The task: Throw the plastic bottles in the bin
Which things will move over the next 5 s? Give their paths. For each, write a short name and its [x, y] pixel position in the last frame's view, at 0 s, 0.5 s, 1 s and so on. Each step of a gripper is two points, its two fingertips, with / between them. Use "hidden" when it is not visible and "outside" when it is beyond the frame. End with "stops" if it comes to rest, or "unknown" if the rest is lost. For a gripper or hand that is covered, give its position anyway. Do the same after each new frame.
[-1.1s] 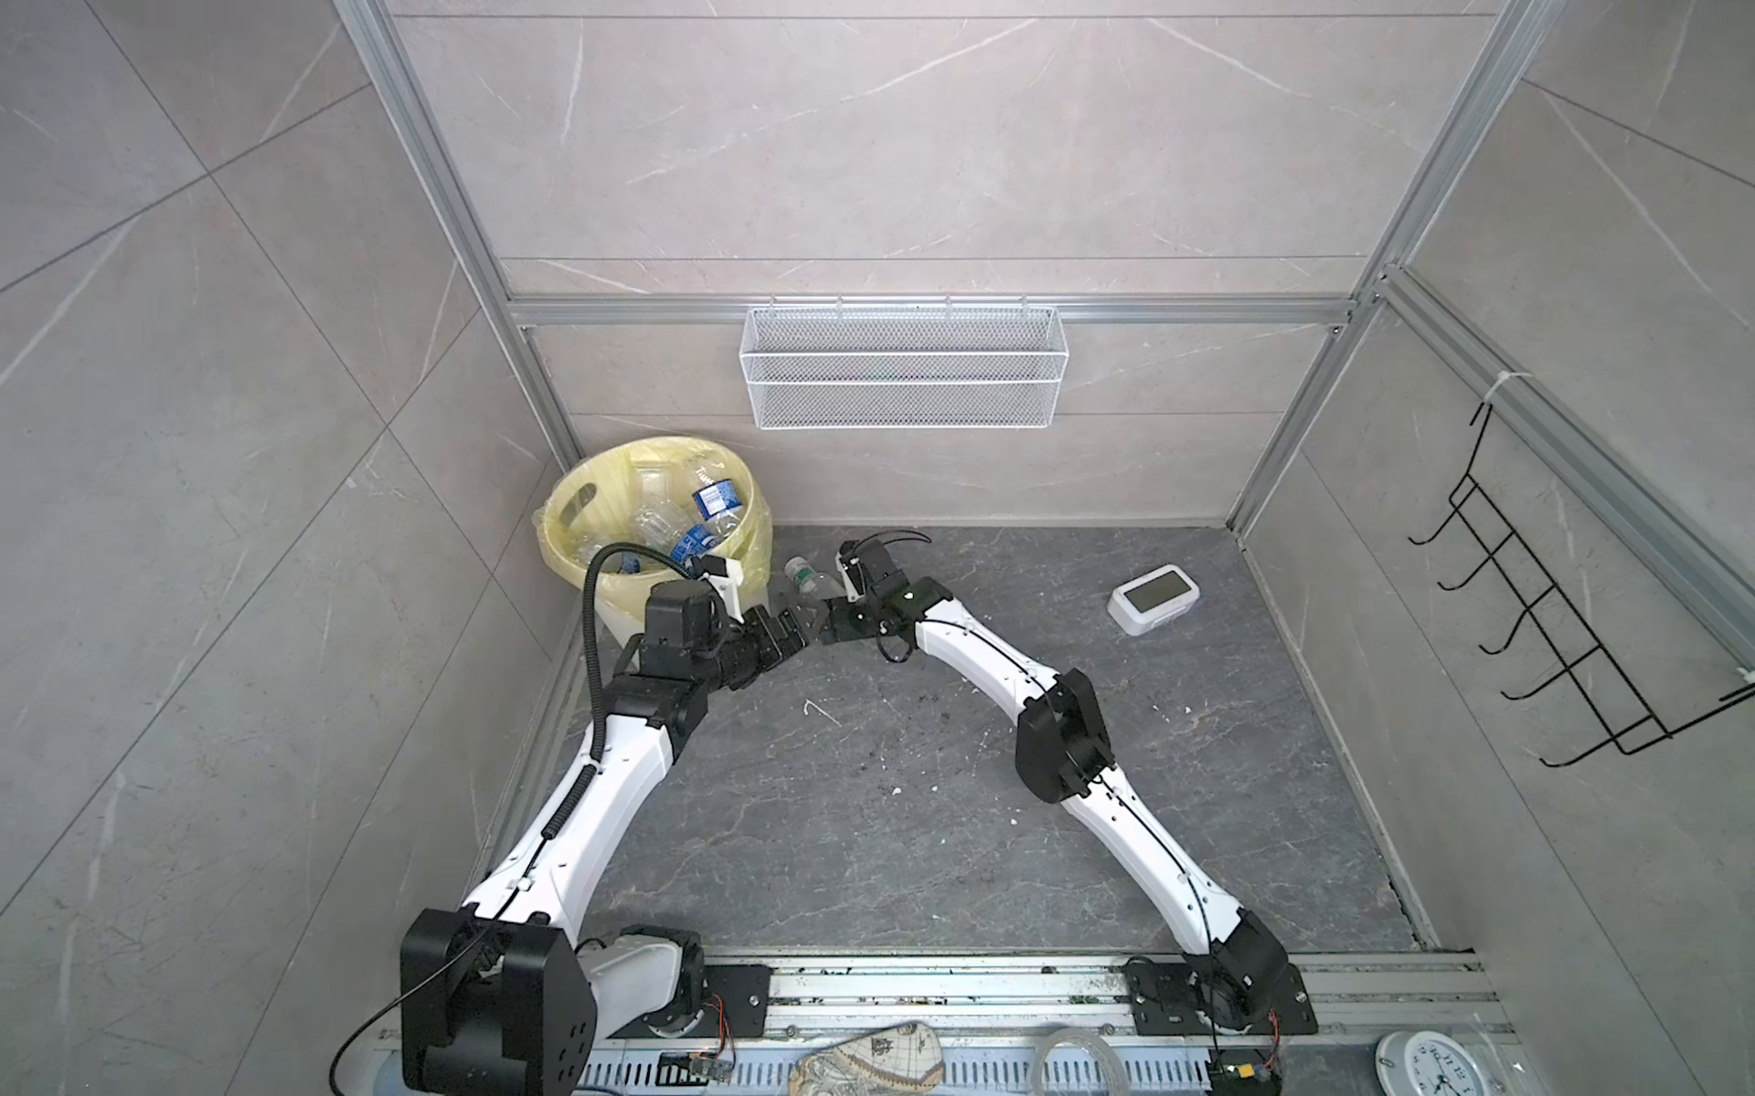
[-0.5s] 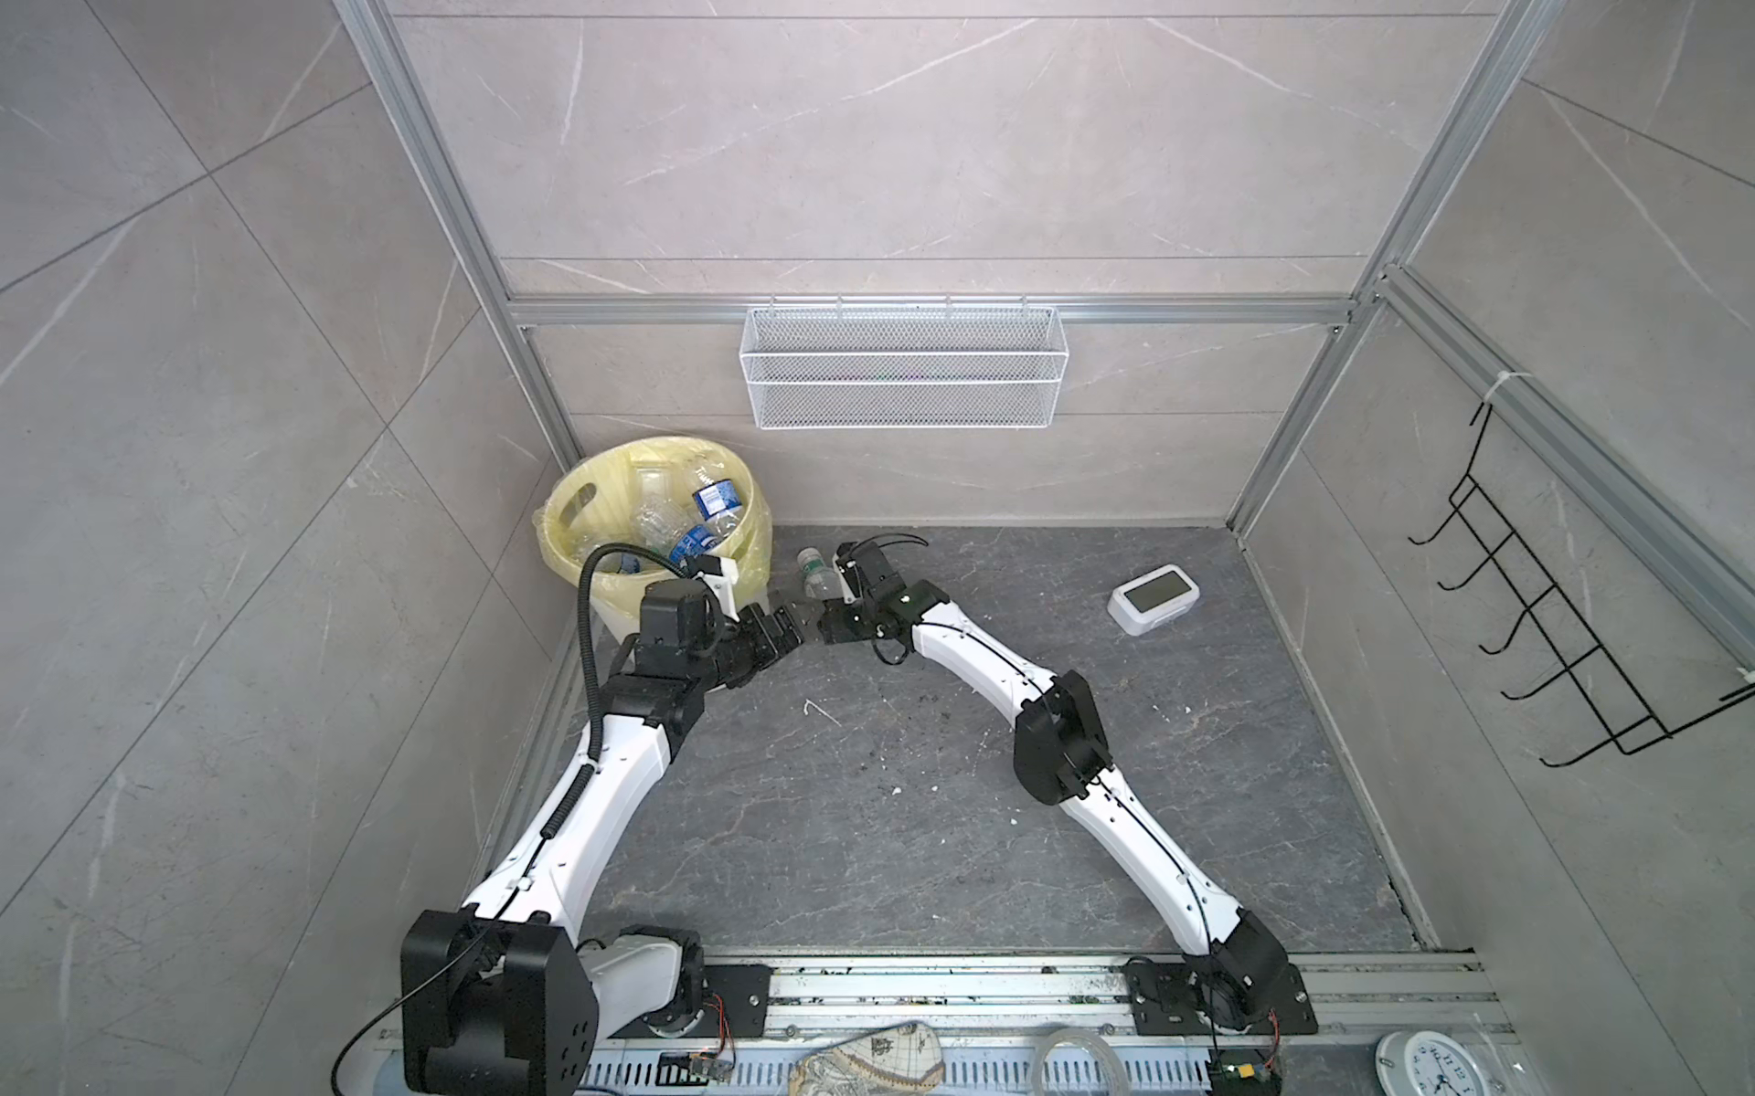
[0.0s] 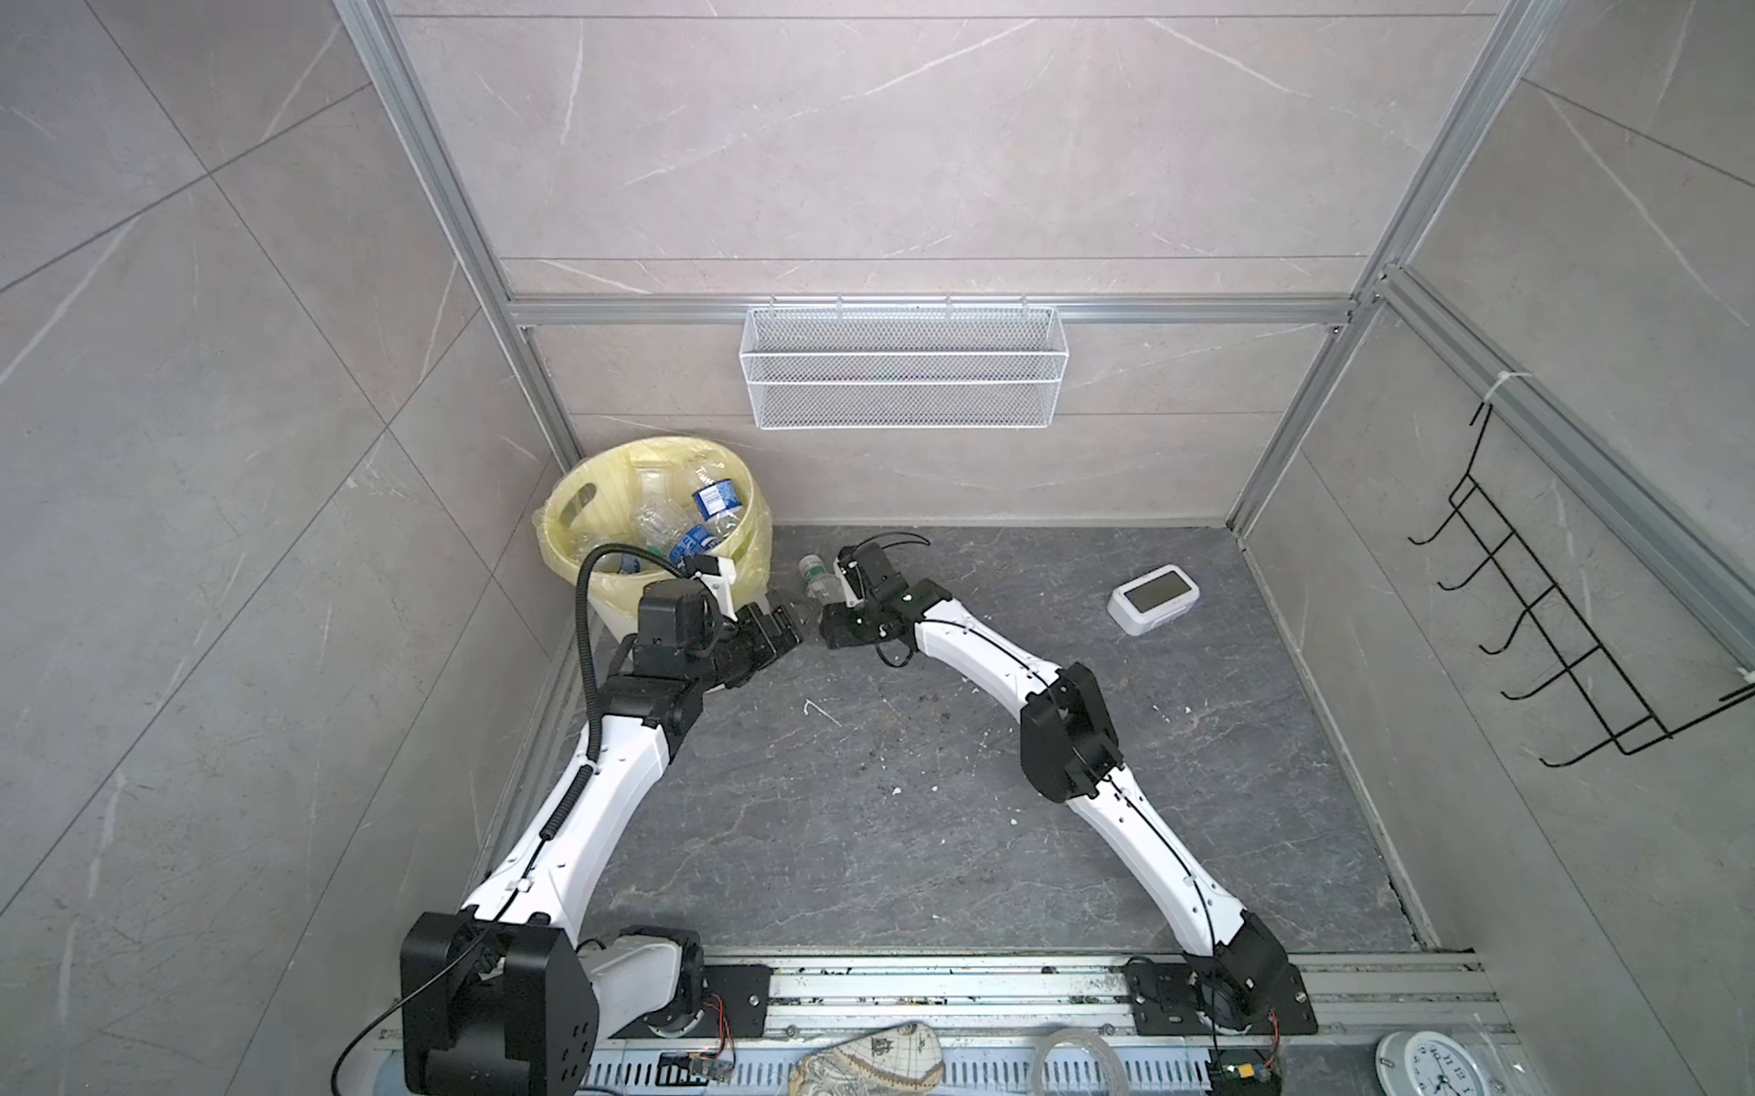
clear plastic bottle with green label: [820, 589] [839, 589] [853, 595] [821, 606] [801, 613] [796, 618] [714, 550] [611, 463] [647, 537] stops
left gripper: [787, 606]/[803, 638] [779, 606]/[795, 638] [779, 608]/[795, 641] [804, 597]/[793, 639] [809, 597]/[788, 641] [807, 602]/[785, 646] [723, 526]/[717, 572] [620, 430]/[633, 479] [622, 452]/[661, 488] [628, 471]/[664, 504] [826, 598]/[826, 635]
right gripper: [820, 636]/[834, 608] [842, 636]/[856, 606] [853, 644]/[880, 622] [823, 662]/[855, 640] [806, 672]/[839, 650] [799, 681]/[832, 657] [796, 663]/[826, 645] [793, 638]/[820, 630] [798, 652]/[825, 641] [798, 647]/[825, 638] [947, 609]/[963, 576]

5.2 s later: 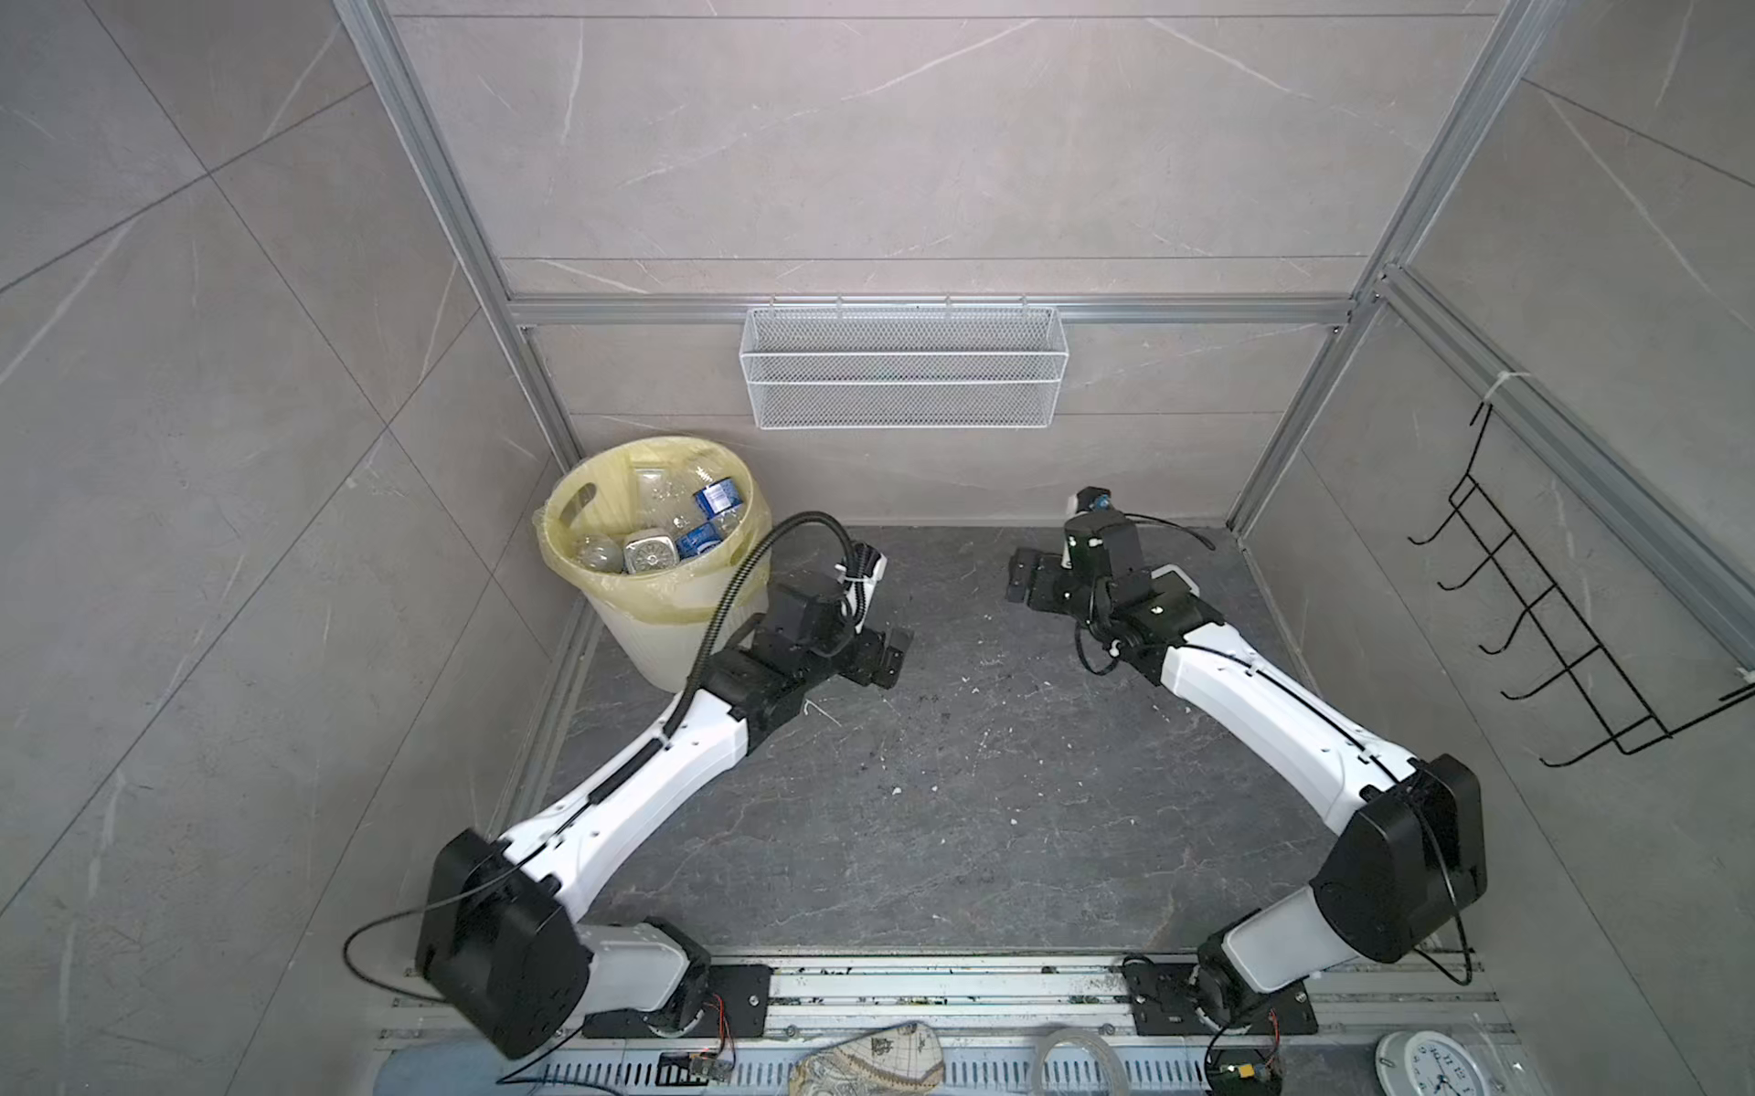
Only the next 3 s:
left gripper: [905, 649]/[891, 688] [818, 664]/[820, 694] [730, 679]/[749, 700] [672, 690]/[703, 703] [692, 688]/[724, 699] stops
right gripper: [1006, 595]/[1017, 551] [1049, 614]/[1069, 583] [1093, 633]/[1120, 615] [1124, 655]/[1157, 646] [1122, 679]/[1155, 668] [1116, 679]/[1149, 669] [1127, 688]/[1160, 680]

